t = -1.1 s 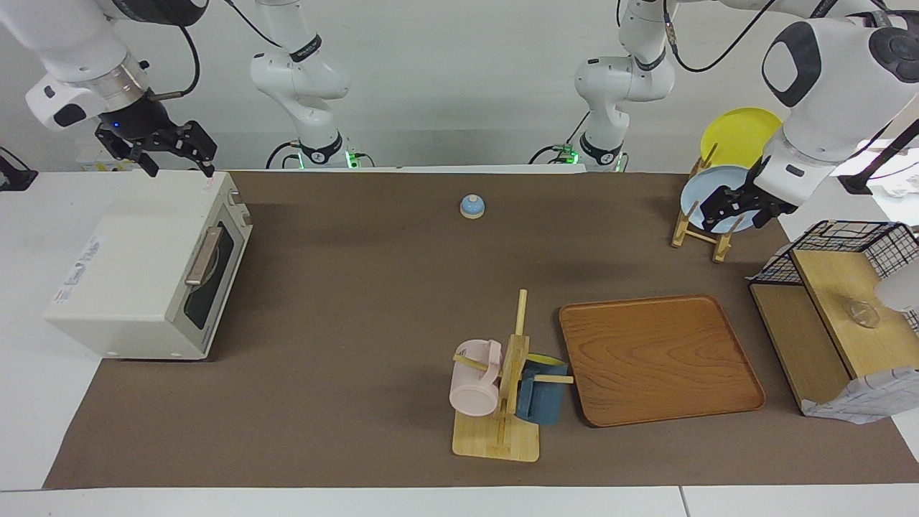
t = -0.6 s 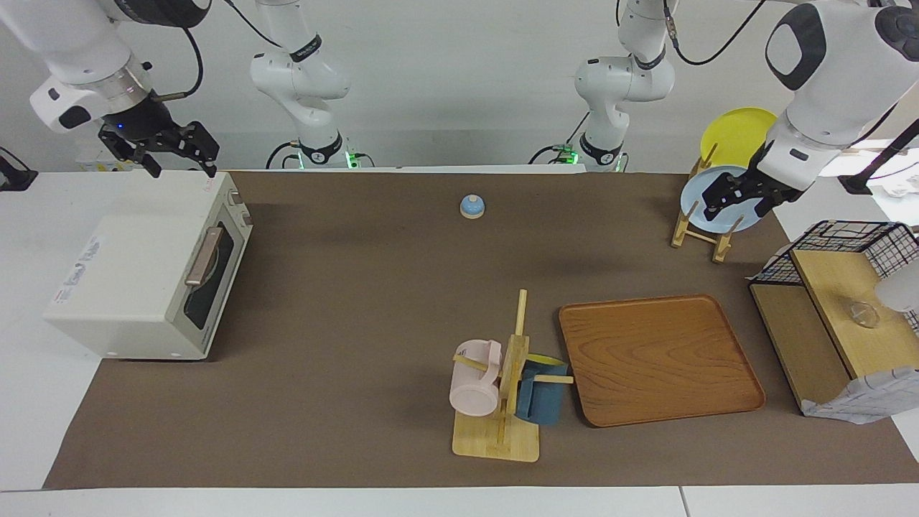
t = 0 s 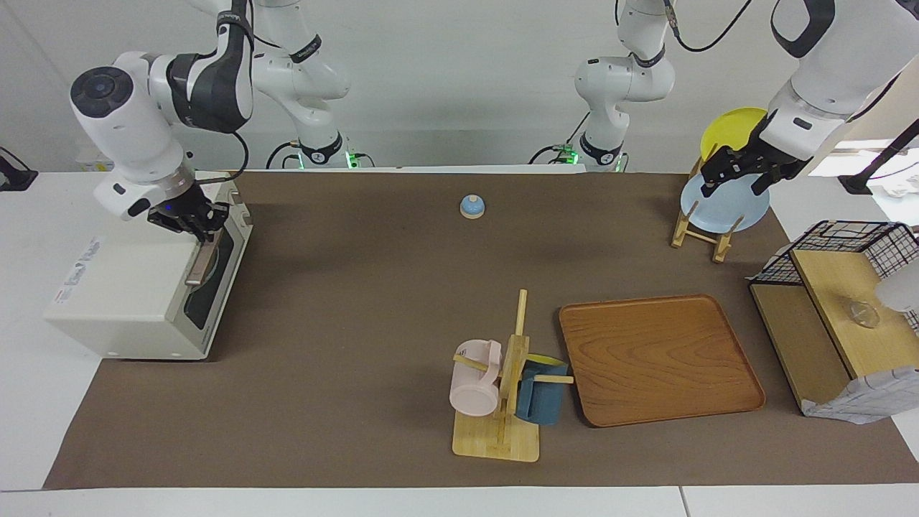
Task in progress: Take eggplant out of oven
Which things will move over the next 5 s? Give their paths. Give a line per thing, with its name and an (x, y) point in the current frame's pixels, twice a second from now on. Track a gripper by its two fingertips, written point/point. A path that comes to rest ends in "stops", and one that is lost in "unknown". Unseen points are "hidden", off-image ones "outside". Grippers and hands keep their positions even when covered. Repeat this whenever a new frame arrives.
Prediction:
toaster oven door: (214, 273) (218, 275) (252, 291) (259, 296) stops
pale green plate: hidden hidden (210, 267) (210, 267) (219, 271) (225, 273) (278, 274) (426, 263) (470, 279) stops
dark purple eggplant: hidden hidden (208, 269) (208, 269) (216, 271) (226, 270) (286, 264) (427, 260) (472, 276) stops
robot's left gripper: (707, 196)/(754, 193) (707, 195)/(753, 193) (707, 195)/(753, 193) (707, 195)/(753, 193) (707, 195)/(753, 193) (706, 196)/(753, 194) (706, 196)/(753, 194) (708, 209)/(751, 205) (693, 223)/(733, 216) (573, 246)/(606, 231) (469, 273)/(498, 257)
robot's right gripper: (203, 237)/(214, 236) (207, 248)/(207, 248) (291, 294)/(291, 294) (306, 306)/(317, 305) (246, 255)/(270, 256) (248, 270)/(266, 269) (309, 262)/(311, 262) (477, 260)/(478, 260) (492, 281)/(512, 283) (349, 295)/(351, 295) (312, 299)/(313, 299)

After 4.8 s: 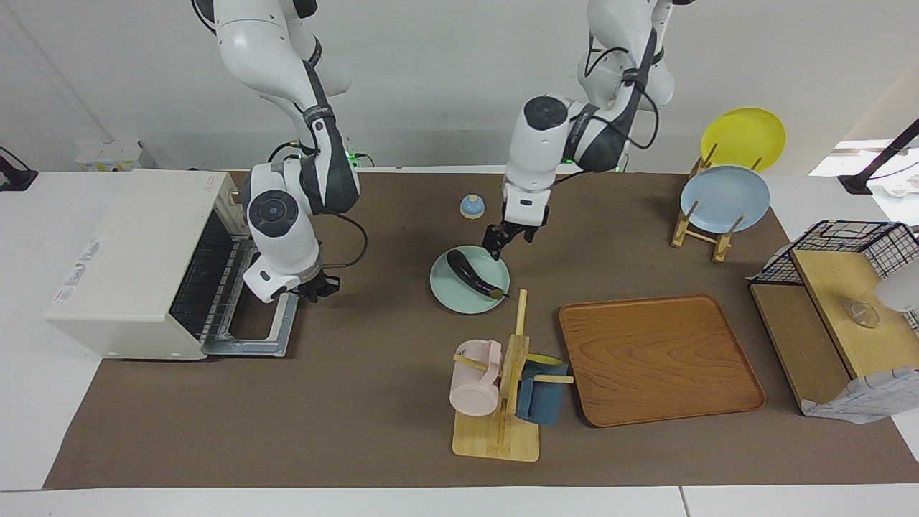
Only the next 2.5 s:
toaster oven door: (260, 297) (254, 293) (235, 284) (214, 273) stops
dark purple eggplant: (472, 276) (472, 276) (505, 284) (628, 317) (650, 345) (650, 346)
robot's left gripper: (486, 263)/(516, 247) (466, 283)/(485, 272) (474, 280)/(484, 274) (619, 317)/(630, 314) (642, 337)/(666, 337) (685, 242)/(730, 240)
robot's right gripper: (313, 300)/(313, 300) (302, 300)/(302, 300) (257, 271)/(258, 271) (179, 195)/(216, 194) (138, 158)/(196, 158) (140, 160)/(198, 160)

